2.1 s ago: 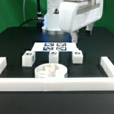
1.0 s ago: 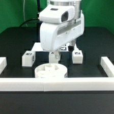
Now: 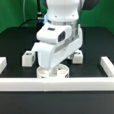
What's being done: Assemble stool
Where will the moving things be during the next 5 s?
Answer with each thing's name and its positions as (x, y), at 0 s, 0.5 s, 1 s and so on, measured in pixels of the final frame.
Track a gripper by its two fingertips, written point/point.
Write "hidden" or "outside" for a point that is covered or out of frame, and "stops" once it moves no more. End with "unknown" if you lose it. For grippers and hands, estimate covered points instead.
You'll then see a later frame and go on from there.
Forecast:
round white stool seat: (53, 72) (53, 72) (55, 72) (60, 72) (80, 72) (91, 72) stops
gripper: (58, 73)/(68, 65) (61, 71)/(65, 67) (63, 69)/(63, 69) (68, 69)/(68, 68) (91, 68)/(91, 68) (97, 69)/(97, 68) (96, 69)/(99, 66) (92, 63)/(100, 55) (72, 52)/(83, 46) (70, 51)/(81, 45) (67, 52)/(84, 50)

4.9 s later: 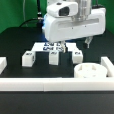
white stool leg with tags: (77, 56) (77, 56) (77, 56) (77, 56) hidden hidden hidden hidden hidden (85, 47) (88, 41)
gripper: (67, 52)/(84, 49) (70, 53)/(88, 51) (69, 54)/(87, 53) (69, 52)/(86, 52) (69, 54)/(87, 53) (71, 59)/(88, 58) (75, 60)/(85, 60) (76, 58)/(85, 57) (80, 50)/(89, 48) (81, 51)/(91, 50) (84, 44)/(94, 42)

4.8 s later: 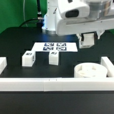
white stool leg with tags: (87, 41) (90, 41) (96, 39) (103, 42) (103, 46) (104, 49) (104, 53) (104, 57) (104, 59) (103, 59) (103, 59)
gripper: (83, 41)/(94, 39) (84, 45)/(95, 43) (91, 30)/(103, 28) (97, 30)/(109, 28) (98, 32)/(109, 31) (99, 38)/(110, 37) (99, 41)/(110, 40) (100, 46)/(111, 45) (99, 46)/(110, 45) (97, 47)/(108, 46) (93, 46)/(113, 44)

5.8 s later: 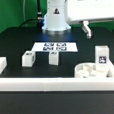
round white stool seat: (91, 72) (91, 72) (91, 72) (91, 72) (91, 72) (92, 72) (94, 71) stops
white stool leg with tags: (102, 60) (102, 60) (102, 60) (102, 60) (103, 60) (104, 60) (106, 60) (106, 60) (106, 61) (107, 61) (107, 61)
gripper: (93, 38)/(113, 36) (95, 45)/outside (93, 47)/(113, 43) (92, 47)/(113, 44) (90, 52)/(113, 50) (100, 53)/(112, 52) (99, 53)/(112, 52) (103, 52)/(113, 53) (105, 52)/(113, 54) (108, 52)/(110, 55) (109, 52)/(109, 55)

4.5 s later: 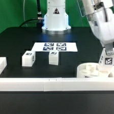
gripper: (108, 52)/(110, 55) (109, 52)/(109, 55) (111, 46)/outside (106, 48)/outside (101, 48)/outside (101, 50)/outside (101, 53)/outside (106, 53)/outside (106, 56)/(112, 50) (107, 56)/(113, 49) (105, 56)/(109, 50)

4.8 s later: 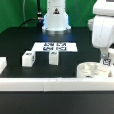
white stool leg with tags: (107, 61) (107, 61) (107, 61) (107, 61) (107, 61) (105, 61) (104, 61) (104, 61) (103, 61) (102, 61) (102, 61)
gripper: (106, 57)/(112, 50) (105, 55)/(108, 51) (104, 55)/(109, 51) (102, 54)/(113, 53) (102, 54)/(113, 53) (101, 53)/(113, 55) (103, 53)/(112, 55) (105, 53)/(109, 56) (108, 52)/(108, 56) (107, 43)/(112, 49) (102, 45)/outside

